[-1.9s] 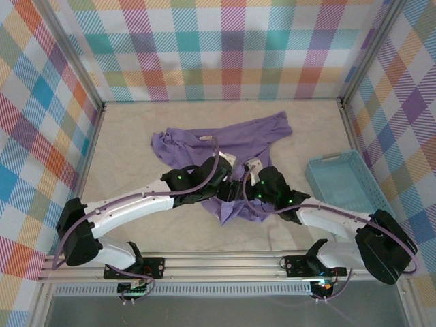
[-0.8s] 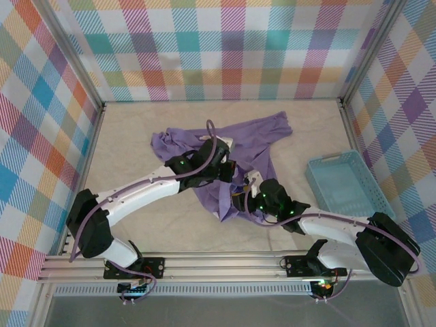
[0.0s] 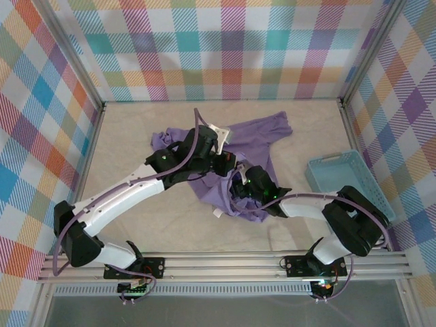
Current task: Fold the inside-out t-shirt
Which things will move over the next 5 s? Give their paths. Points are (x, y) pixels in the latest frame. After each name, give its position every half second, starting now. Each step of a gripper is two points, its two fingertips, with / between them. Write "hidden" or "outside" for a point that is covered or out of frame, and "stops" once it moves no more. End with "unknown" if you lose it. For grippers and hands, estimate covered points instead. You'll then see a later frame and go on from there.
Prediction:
purple t-shirt: (223, 160) (223, 157) (226, 154) (218, 151) (213, 152) (210, 156) (207, 159) (207, 168) (207, 176) (213, 180) (219, 183)
robot's left gripper: (234, 159)/(235, 160) (235, 154)/(235, 154) (230, 141)/(230, 141) (231, 133)/(231, 133) (230, 129)/(230, 129) (201, 112)/(201, 112) (154, 110)/(154, 110) (143, 138)/(143, 138) (145, 153)/(145, 153) (141, 169)/(145, 167) (179, 159)/(194, 158)
robot's right gripper: (231, 182)/(242, 176) (227, 165)/(241, 160) (217, 149)/(235, 148) (215, 147)/(236, 147) (214, 144)/(234, 144) (229, 155)/(232, 155) (220, 170)/(221, 170) (218, 182)/(219, 181) (220, 171)/(220, 171) (248, 153)/(249, 152) (255, 171)/(255, 171)

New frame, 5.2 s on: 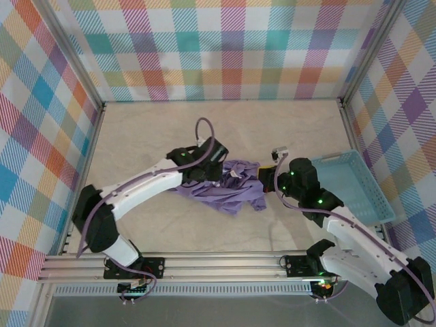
purple t-shirt: (219, 185) (220, 185) (224, 181) (221, 173) (224, 180) (227, 184) (230, 187) (232, 188) (232, 188) (232, 187) (227, 160)
robot's left gripper: (200, 169)/(215, 170) (216, 178)/(226, 180) (206, 170)/(207, 170) (177, 155)/(179, 154) (194, 173)/(210, 176) (210, 169)/(227, 176) (215, 175)/(230, 183) (220, 178)/(233, 188) (224, 175)/(230, 178) (223, 156)/(223, 156) (189, 124)/(189, 124)
robot's right gripper: (258, 169)/(258, 169) (261, 169)/(261, 169) (273, 160)/(273, 160) (281, 142)/(281, 142) (258, 157)/(258, 157) (261, 153)/(261, 153) (263, 154)/(264, 154) (266, 154)/(266, 154) (265, 155)/(266, 155) (268, 157)/(268, 157) (268, 119)/(268, 119)

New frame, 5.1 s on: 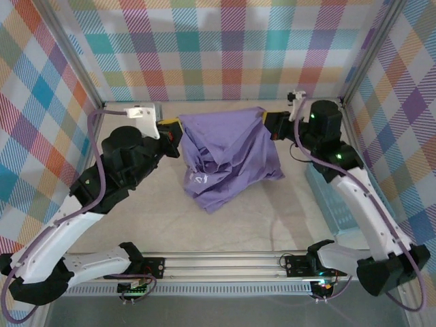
purple t-shirt: (225, 153) (218, 167) (217, 172) (217, 174) (215, 175) (218, 174) (221, 179) (223, 182) (223, 179) (222, 167) (225, 175)
robot's left gripper: (181, 121)/(181, 121) (164, 153)/(164, 153) (164, 164)/(180, 161) (200, 172)/(216, 176) (211, 165)/(217, 167) (186, 149)/(186, 149) (173, 170)/(173, 170) (174, 177)/(174, 177) (174, 177)/(174, 177) (144, 135)/(144, 135) (170, 190)/(170, 189)
robot's right gripper: (264, 115)/(264, 114) (244, 149)/(256, 150) (230, 179)/(243, 179) (230, 178)/(242, 180) (236, 181)/(239, 181) (257, 158)/(258, 158) (264, 165)/(272, 166) (238, 170)/(249, 169) (242, 172)/(243, 172) (252, 118)/(253, 118) (256, 202)/(261, 201)

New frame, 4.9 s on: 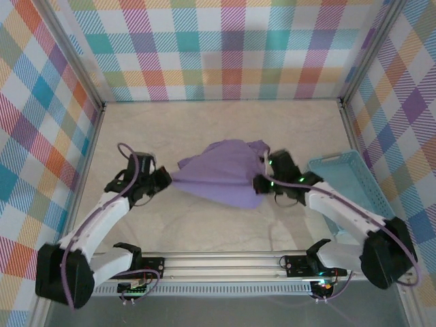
robot's left gripper: (169, 178)/(169, 178) (171, 187)/(171, 187) (170, 182)/(170, 182) (170, 183)/(171, 183) (170, 183)/(171, 183) (167, 183)/(168, 183) (173, 175)/(183, 173) (213, 191)/(222, 192) (216, 192)/(221, 192) (210, 190)/(210, 190) (209, 189)/(209, 189)
robot's right gripper: (254, 183)/(254, 183) (234, 177)/(247, 172) (234, 194)/(240, 189) (235, 182)/(238, 181) (232, 180)/(236, 178) (239, 163)/(239, 163) (253, 145)/(253, 145) (252, 148)/(253, 147) (254, 154)/(255, 154) (259, 154)/(260, 154) (237, 166)/(251, 160)

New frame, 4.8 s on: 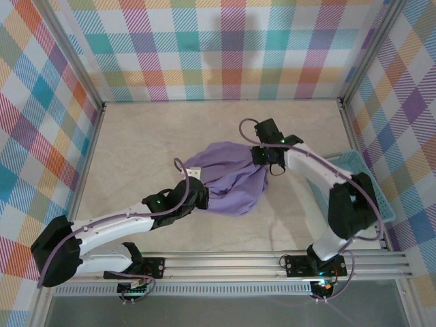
robot's left gripper: (206, 190)/(206, 190) (213, 190)/(213, 190) (214, 191)/(214, 191) (211, 190)/(212, 190) (207, 193)/(211, 194) (215, 192)/(228, 195) (216, 192)/(227, 192) (207, 201)/(213, 201) (210, 195)/(220, 197) (216, 193)/(224, 193) (208, 201)/(211, 201)
robot's right gripper: (256, 157)/(266, 156) (222, 188)/(233, 179) (221, 190)/(227, 185) (226, 181)/(227, 181) (233, 174)/(234, 174) (231, 178)/(231, 177) (233, 178)/(234, 178) (236, 174)/(237, 174) (237, 176)/(237, 175) (234, 178)/(234, 178) (243, 175)/(243, 174)

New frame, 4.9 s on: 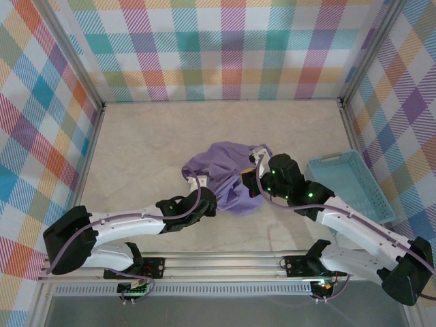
robot's left gripper: (210, 198)/(213, 198) (204, 200)/(212, 201) (218, 189)/(228, 193) (215, 189)/(215, 189) (210, 192)/(210, 192) (212, 195)/(212, 195) (192, 201)/(197, 202) (190, 201)/(193, 201) (185, 201)/(187, 200) stops
robot's right gripper: (242, 174)/(242, 173) (237, 175)/(237, 174) (231, 178)/(231, 177) (232, 173)/(233, 173) (227, 181)/(235, 176) (217, 200)/(221, 198) (213, 184)/(217, 183) (206, 193)/(211, 190) (204, 198)/(212, 192) (205, 197)/(215, 190) (208, 193)/(209, 192)

